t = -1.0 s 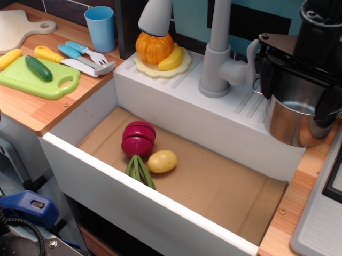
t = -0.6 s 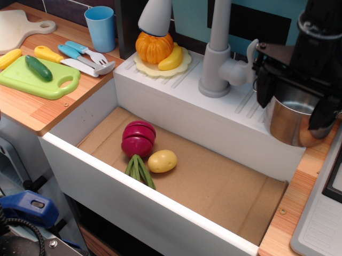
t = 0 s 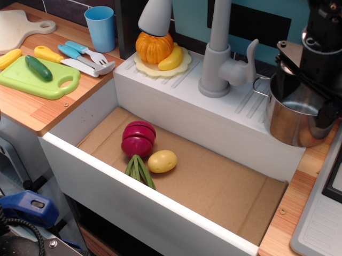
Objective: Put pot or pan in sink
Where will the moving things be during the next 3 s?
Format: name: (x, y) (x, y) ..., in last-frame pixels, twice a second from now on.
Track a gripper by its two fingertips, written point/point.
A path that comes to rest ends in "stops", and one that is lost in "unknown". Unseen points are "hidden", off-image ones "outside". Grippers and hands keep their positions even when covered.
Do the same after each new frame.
stainless steel pot: (301, 108) (300, 108) (298, 110) (273, 112) (247, 114) (226, 132) (208, 162)
black robot gripper: (283, 100)/(321, 128) (300, 115)/(331, 142) (310, 137)/(320, 147) (291, 137)/(300, 146) (273, 137)/(280, 145) (254, 153)/(261, 160) (237, 178)/(243, 185)

